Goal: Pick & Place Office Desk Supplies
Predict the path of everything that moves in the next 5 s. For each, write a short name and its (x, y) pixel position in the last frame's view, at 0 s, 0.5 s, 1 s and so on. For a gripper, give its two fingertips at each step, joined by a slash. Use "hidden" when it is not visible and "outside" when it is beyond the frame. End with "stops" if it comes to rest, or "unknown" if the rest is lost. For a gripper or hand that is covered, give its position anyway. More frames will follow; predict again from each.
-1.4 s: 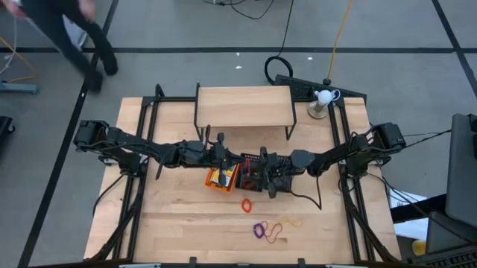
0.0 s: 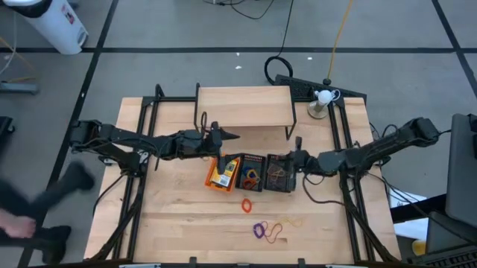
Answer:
robot's left gripper: (240, 137)/(244, 154) (240, 138)/(243, 153) (240, 141)/(243, 158) (240, 141)/(243, 158) (241, 144)/(243, 160) (241, 144)/(243, 160) (240, 152)/(241, 168) (227, 191)/(227, 204) (237, 203)/(239, 214) (244, 205)/(247, 213) (245, 207)/(248, 215)
robot's right gripper: (271, 157)/(271, 157) (274, 159)/(274, 159) (274, 168)/(274, 168) (275, 176)/(275, 168) (278, 177)/(279, 166) (279, 172)/(282, 163) (279, 188)/(279, 179) (279, 197)/(276, 189) stops

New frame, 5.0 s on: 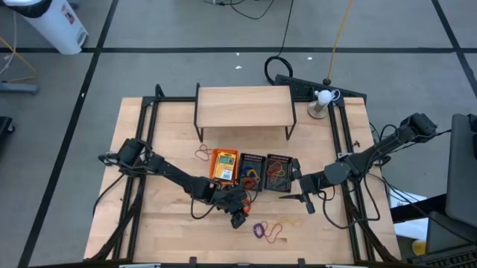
orange hair tie: (247, 205) (246, 205) (246, 205) (246, 205) (246, 205) (247, 205) (247, 205) (248, 205) (248, 205) (252, 211) (256, 217)
robot's left gripper: (245, 207)/(248, 215) (243, 206)/(245, 215) (233, 208)/(234, 220) (229, 202)/(230, 212) (235, 202)/(236, 213) (241, 205)/(242, 219) (241, 198)/(244, 214) (242, 197)/(246, 212) (248, 197)/(251, 213) (249, 201)/(251, 211) (257, 221)/(257, 222)

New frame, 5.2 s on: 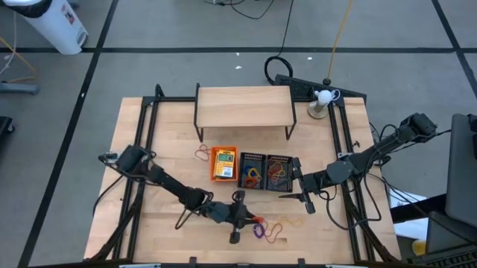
orange hair tie: (257, 220) (256, 202) (254, 183) (253, 170) (253, 171) (255, 165) stops
robot's left gripper: (260, 221)/(260, 222) (253, 187)/(253, 188) (253, 164)/(253, 166) (253, 168)/(253, 170) (252, 165)/(252, 172) (227, 154)/(228, 165) (197, 163)/(199, 173) (194, 165)/(196, 175) (189, 152)/(193, 160) (188, 151)/(193, 158) (194, 153)/(198, 160)
robot's right gripper: (279, 195)/(277, 186) (279, 195)/(277, 186) (279, 195)/(276, 186) (279, 195)/(276, 186) (279, 195)/(276, 186) (279, 195)/(276, 186) (279, 195)/(276, 186) (277, 192)/(275, 183) (268, 175)/(269, 166) (263, 169)/(264, 161) (262, 169)/(263, 161)

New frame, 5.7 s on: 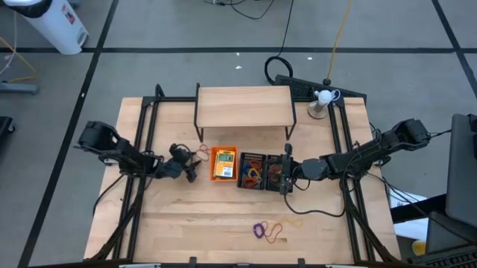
red rubber band: (203, 153) (203, 153) (204, 153) (205, 155) (205, 161) (211, 161) (229, 162) (244, 166) (249, 166) stops
robot's left gripper: (196, 155)/(201, 162) (201, 155)/(206, 162) (205, 164)/(205, 164) (204, 169)/(204, 169) (202, 168)/(202, 168) (211, 164)/(211, 164) (228, 161)/(228, 161) (249, 166)/(249, 166) stops
robot's right gripper: (262, 169)/(263, 161) (262, 169)/(263, 161) (262, 169)/(263, 161) (261, 169)/(263, 161) (261, 171)/(262, 163) (261, 171)/(262, 163) (260, 169)/(261, 160) (254, 168)/(255, 160) (251, 169)/(253, 161) (252, 166)/(252, 164) (252, 165)/(252, 164)

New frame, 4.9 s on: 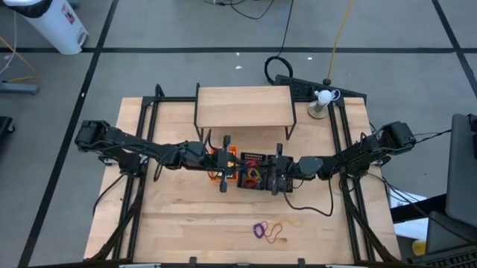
red rubber band: (251, 165) (264, 170) (277, 175) stops
robot's left gripper: (252, 165)/(252, 167) (253, 154)/(252, 165) (248, 149)/(249, 164) (245, 158)/(245, 172) (246, 158)/(245, 172) (246, 169)/(244, 183) (229, 195)/(229, 210) (248, 229)/(246, 244) (254, 221)/(252, 234) stops
robot's right gripper: (252, 164)/(252, 164) (258, 165)/(258, 165) (275, 158)/(275, 158) (275, 166)/(275, 165) (275, 169)/(276, 163) (275, 173)/(276, 165) (286, 192)/(286, 185) (289, 201)/(290, 193) (287, 204)/(287, 196) stops

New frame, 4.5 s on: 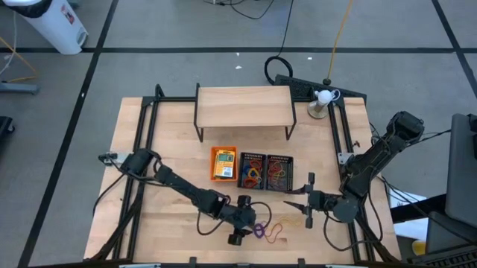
purple hair tie: (259, 231) (259, 231) (259, 231) (260, 231) (262, 230) (258, 206) (253, 173) (254, 164) (252, 169) stops
robot's left gripper: (255, 220)/(252, 232) (256, 220)/(254, 233) (257, 222)/(254, 234) (258, 222)/(256, 234) (258, 228)/(257, 229) (260, 210)/(260, 211) (249, 172)/(249, 173) (248, 162)/(248, 166) (248, 169)/(247, 173) (244, 206)/(242, 211) (241, 193)/(240, 198)
robot's right gripper: (285, 201)/(285, 193) (284, 201)/(285, 193) (284, 201)/(285, 193) (284, 201)/(285, 194) (284, 201)/(285, 194) (285, 201)/(285, 193) (285, 201)/(285, 193) (285, 201)/(285, 193) (285, 201)/(285, 194) (289, 221)/(287, 213) (290, 222)/(290, 216)

